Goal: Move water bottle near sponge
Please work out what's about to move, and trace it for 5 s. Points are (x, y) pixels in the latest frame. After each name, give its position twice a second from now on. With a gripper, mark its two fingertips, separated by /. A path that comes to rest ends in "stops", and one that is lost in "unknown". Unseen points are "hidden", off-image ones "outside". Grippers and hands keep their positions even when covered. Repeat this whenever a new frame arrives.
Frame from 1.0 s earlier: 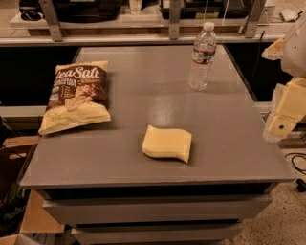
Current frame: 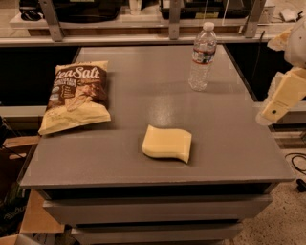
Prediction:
clear plastic water bottle: (203, 58) (203, 58) (203, 58) (203, 58) (203, 58) (203, 58) (203, 58) (203, 58) (203, 58) (191, 65) (164, 83)
robot gripper: (261, 121)/(268, 45) (253, 112)/(263, 43) (245, 103)/(257, 41) (237, 96)/(247, 40) (229, 93)/(228, 41) (224, 92)/(224, 41) (218, 91)/(220, 42) (211, 90)/(215, 43) (205, 89)/(210, 44) (195, 82)/(201, 51) (190, 71)/(189, 63)

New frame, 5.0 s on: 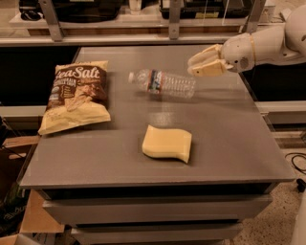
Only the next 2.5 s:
clear plastic water bottle: (164, 83) (162, 83) (163, 85) (163, 83) (163, 79) (163, 76)
robot gripper: (190, 71)/(189, 63) (190, 68)/(189, 64) (189, 67)/(187, 64) (188, 67)/(186, 64) (187, 72)/(184, 61) (186, 76)/(183, 59)

